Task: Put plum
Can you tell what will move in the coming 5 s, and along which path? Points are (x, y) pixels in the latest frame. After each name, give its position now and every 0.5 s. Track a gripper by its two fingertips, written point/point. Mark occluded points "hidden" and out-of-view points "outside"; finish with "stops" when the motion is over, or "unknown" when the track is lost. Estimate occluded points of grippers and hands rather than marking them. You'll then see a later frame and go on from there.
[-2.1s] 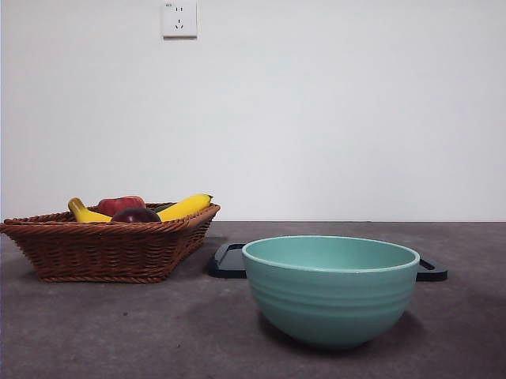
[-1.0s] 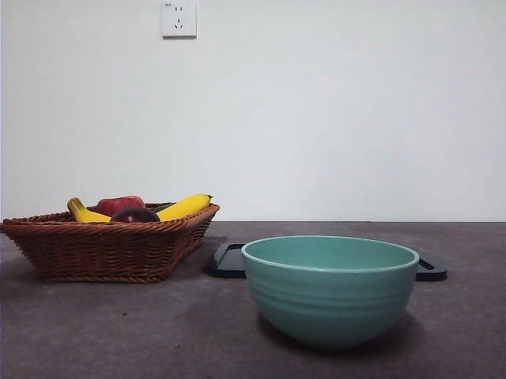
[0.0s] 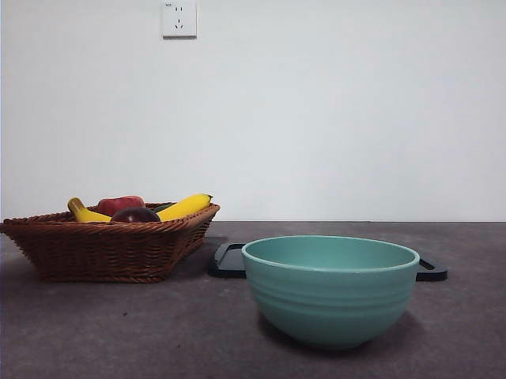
dark purple plum: (135, 231) (135, 231) (135, 231) (135, 231) (135, 231) (135, 230) (133, 208) (193, 94) (307, 157) (331, 271) (331, 275)
left gripper: outside outside outside (77, 138)/(134, 122) (107, 217)/(159, 214) (112, 236)/(157, 233) (115, 209)/(157, 214) (171, 102)/(220, 110) (277, 168)/(338, 163) (302, 269)/(357, 282) (310, 251)/(376, 259)

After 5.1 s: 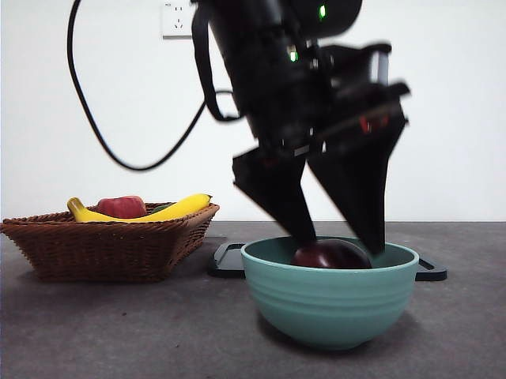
dark purple plum: (331, 276) (331, 276) (331, 276) (331, 276) (331, 276) (331, 276) (331, 275) (324, 224) (315, 177) (313, 222) (312, 230)
teal ribbed bowl: (330, 290) (330, 290) (330, 290) (330, 290) (330, 290) (330, 290) (331, 289) (322, 236) (310, 185) (309, 228) (311, 238)
left gripper: (311, 247)/(379, 254) (244, 60)/(295, 28) (113, 41)/(153, 3) (84, 76)/(88, 71) stops
right gripper: outside outside outside outside outside (413, 161)/(461, 193) (378, 251)/(404, 258) (365, 222)/(376, 223) (351, 177)/(360, 178) (343, 219)/(355, 221) (345, 185)/(367, 193)

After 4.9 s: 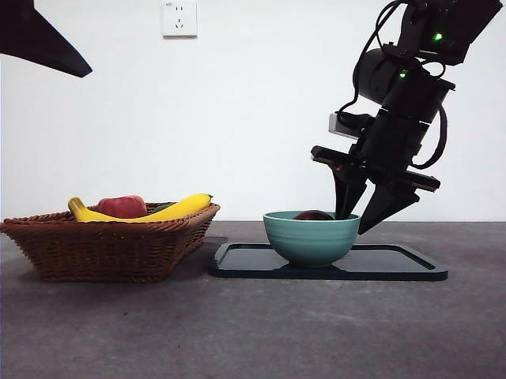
left gripper: (87, 75)/(90, 71) (87, 75)/(90, 71) (87, 75)/(90, 71) (88, 75)/(91, 70) (93, 71)/(96, 64) (158, 35)/(166, 2) (258, 75)/(308, 34) (286, 166)/(338, 148) (291, 213)/(343, 208) (292, 230)/(339, 232) (298, 224)/(331, 229)
right gripper: (339, 226)/(360, 234) (366, 86)/(392, 94) (446, 6)/(472, 10) (465, 48)/(491, 75) stops

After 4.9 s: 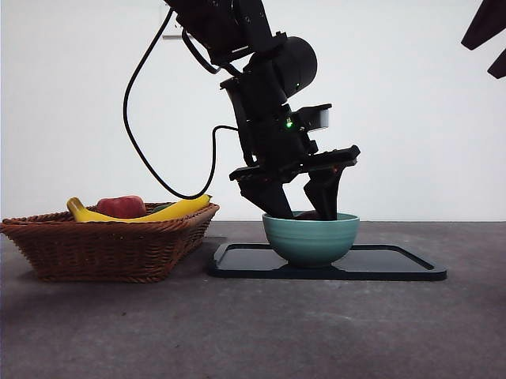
dark purple plum: (312, 230) (310, 176) (229, 7) (115, 1) (108, 158) (115, 216) (119, 230) stops
left gripper: (298, 231)/(330, 235) (294, 176)/(331, 185) outside outside (89, 153)/(131, 159) (97, 214)/(136, 218) (92, 230)/(142, 230) (89, 158)/(139, 149) (90, 90)/(134, 39) (61, 98)/(104, 28) (61, 98)/(104, 28)
right gripper: (466, 47)/(492, 75) (466, 47)/(492, 75) (466, 47)/(492, 75) (466, 47)/(492, 75) (466, 47)/(491, 75) (464, 45)/(490, 74) (464, 45)/(490, 74) (464, 45)/(490, 74) (464, 45)/(490, 74) (457, 46)/(484, 75) (420, 54)/(450, 77)

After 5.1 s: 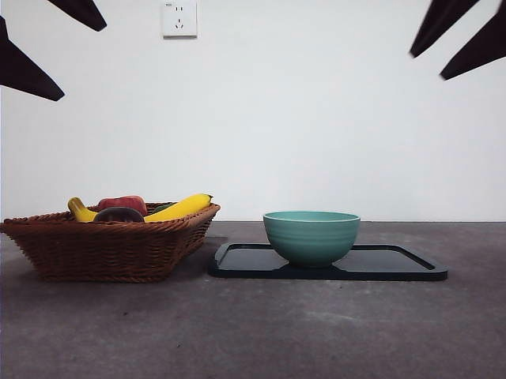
teal ribbed bowl: (311, 238) (311, 238) (311, 238) (311, 233) (336, 127) (355, 146) (343, 244) (331, 285) stops
left gripper: (61, 98)/(104, 28) (61, 98)/(104, 28) (61, 98)/(104, 28) (62, 97)/(104, 28) (62, 97)/(104, 28) (62, 97)/(104, 28) (62, 97)/(104, 28) (62, 97)/(104, 28) (62, 97)/(104, 28) (62, 97)/(104, 28) (67, 89)/(99, 37)
right gripper: (413, 55)/(443, 77) (352, 151)/(381, 161) (338, 218)/(365, 226) (347, 221)/(354, 220) (378, 112)/(387, 113) (399, 123)/(411, 125) (387, 214)/(399, 215) (365, 251)/(394, 251) (385, 132)/(423, 146) (428, 37)/(461, 47) (469, 4)/(492, 6)

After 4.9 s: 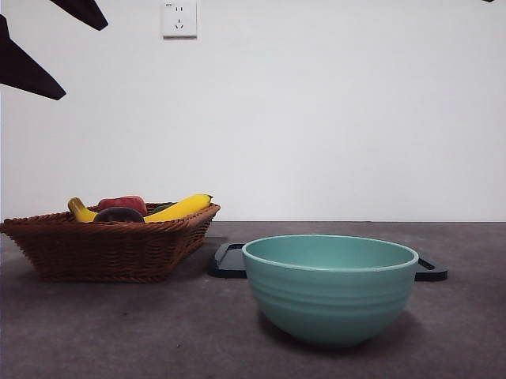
left gripper: (62, 97)/(104, 28) (78, 69)/(85, 61) (78, 69)/(85, 61) outside outside outside outside outside outside outside outside
right gripper: (459, 0)/(488, 0) (496, 13)/(500, 19) (496, 13)/(500, 19) (496, 13)/(500, 19) (496, 13)/(500, 19) (496, 13)/(500, 19) (496, 13)/(501, 19) (496, 10)/(501, 17) outside outside outside

